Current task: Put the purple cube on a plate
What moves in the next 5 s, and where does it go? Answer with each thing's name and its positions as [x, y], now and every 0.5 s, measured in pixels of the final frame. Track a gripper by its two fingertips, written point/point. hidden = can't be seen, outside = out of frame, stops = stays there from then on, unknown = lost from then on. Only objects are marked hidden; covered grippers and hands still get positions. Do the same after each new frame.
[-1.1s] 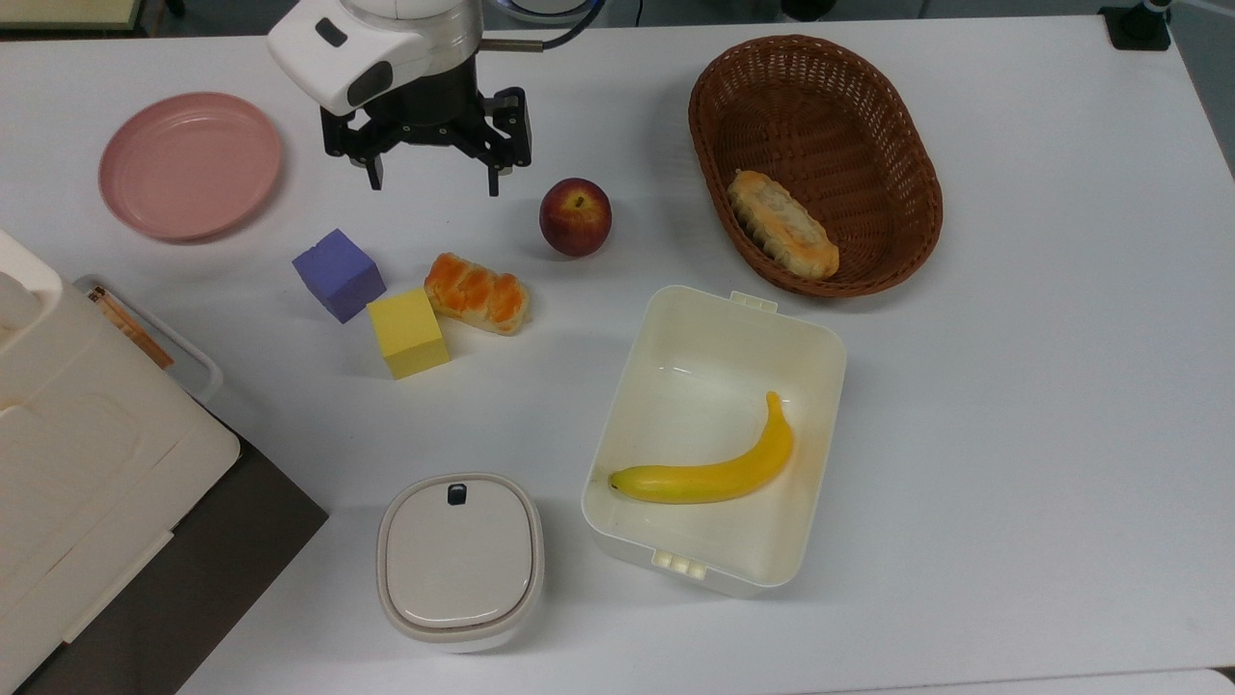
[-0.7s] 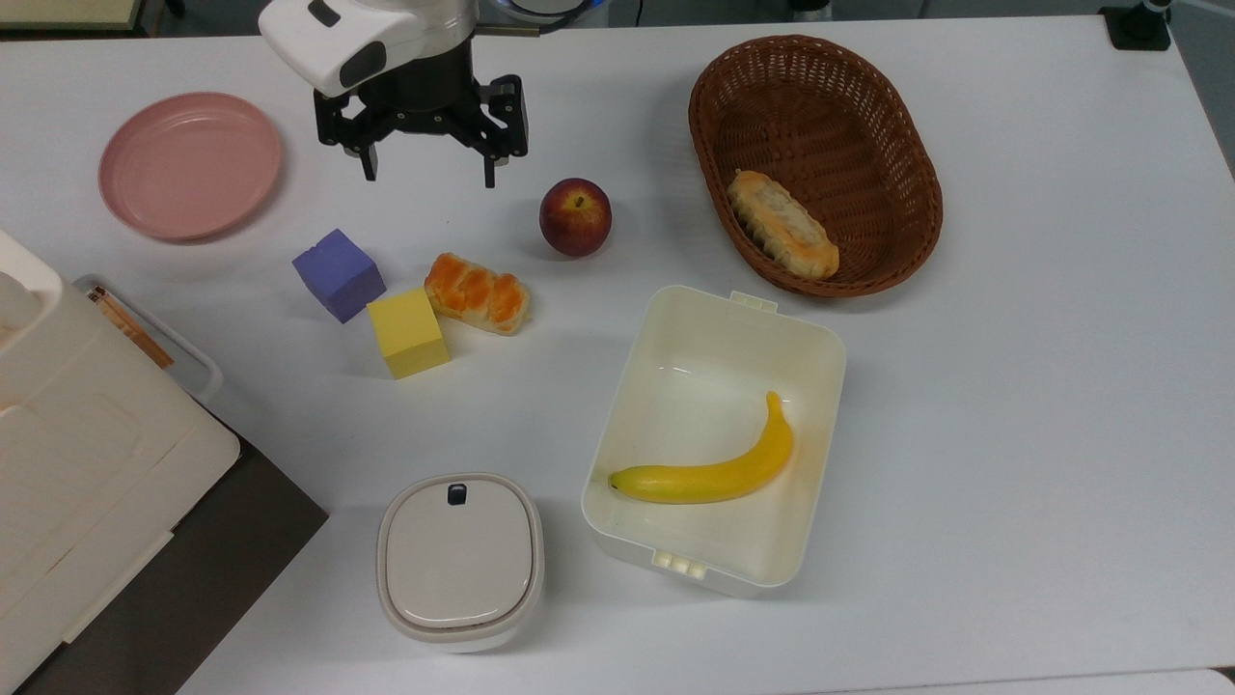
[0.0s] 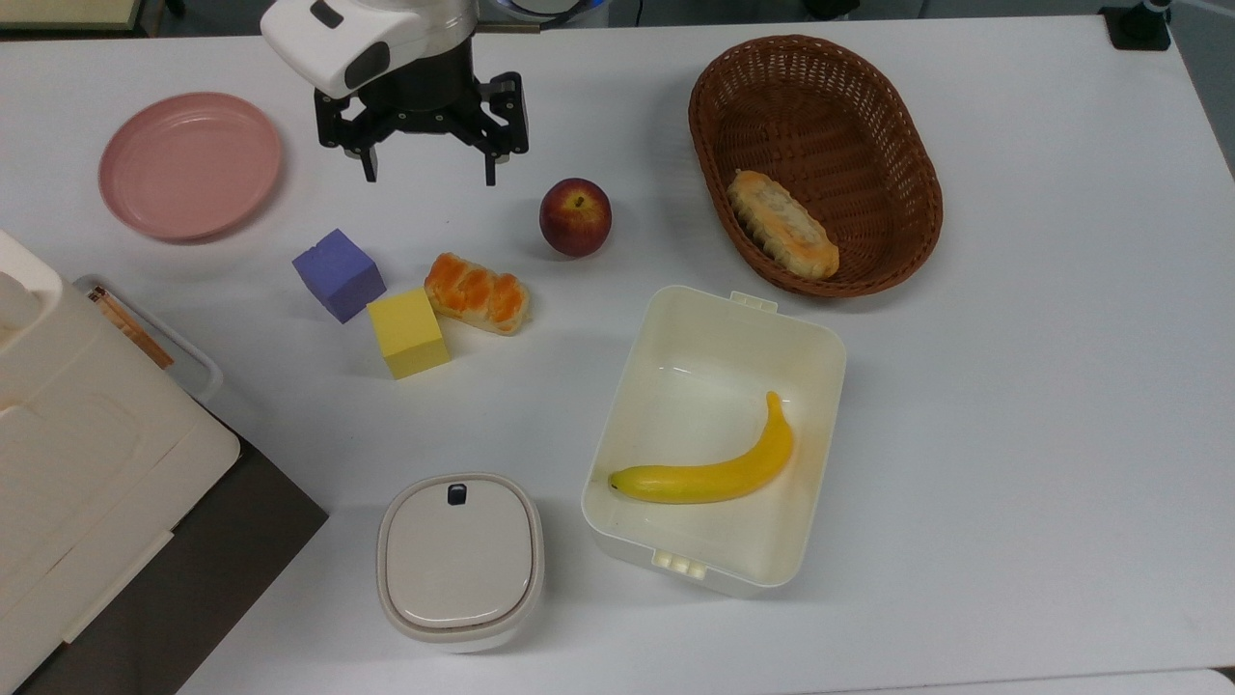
purple cube: [340, 276] [340, 276] [340, 276] [340, 276] [340, 276] [340, 276] [340, 276] [340, 276] [340, 276] [334, 270] [291, 226]
gripper: [373, 170]/[481, 175] [378, 160]/[483, 158] [376, 162]/[481, 156] [363, 160]/[468, 153] [351, 137]/[456, 128] [249, 102]/[357, 90] [232, 122]/[328, 101] [247, 207]/[334, 180] [288, 269]/[367, 237] [310, 301]/[377, 271] [285, 232]/[333, 214]

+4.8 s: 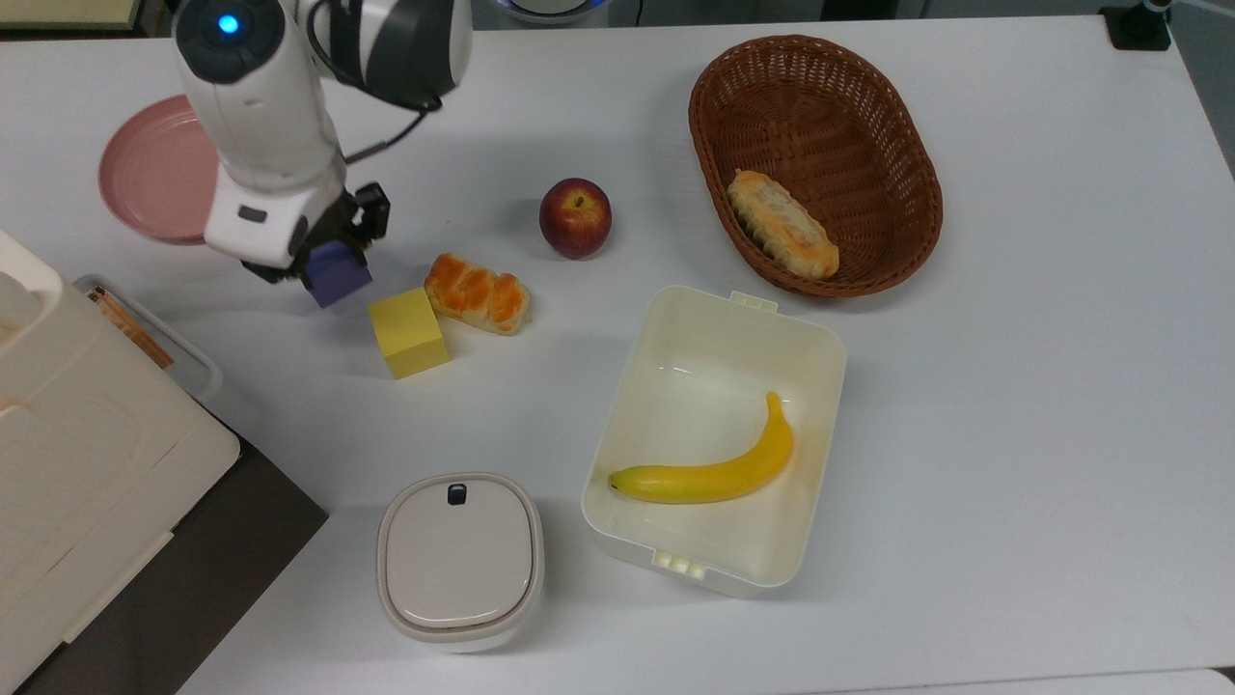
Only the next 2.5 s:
purple cube: [328, 263] [247, 184] [208, 148] [218, 160] stops
gripper: [307, 285]/[354, 266] [229, 183]/[276, 165] [163, 161]/[229, 138] [146, 127]/[237, 99] [217, 82]/[323, 65] [323, 109]/[431, 101]

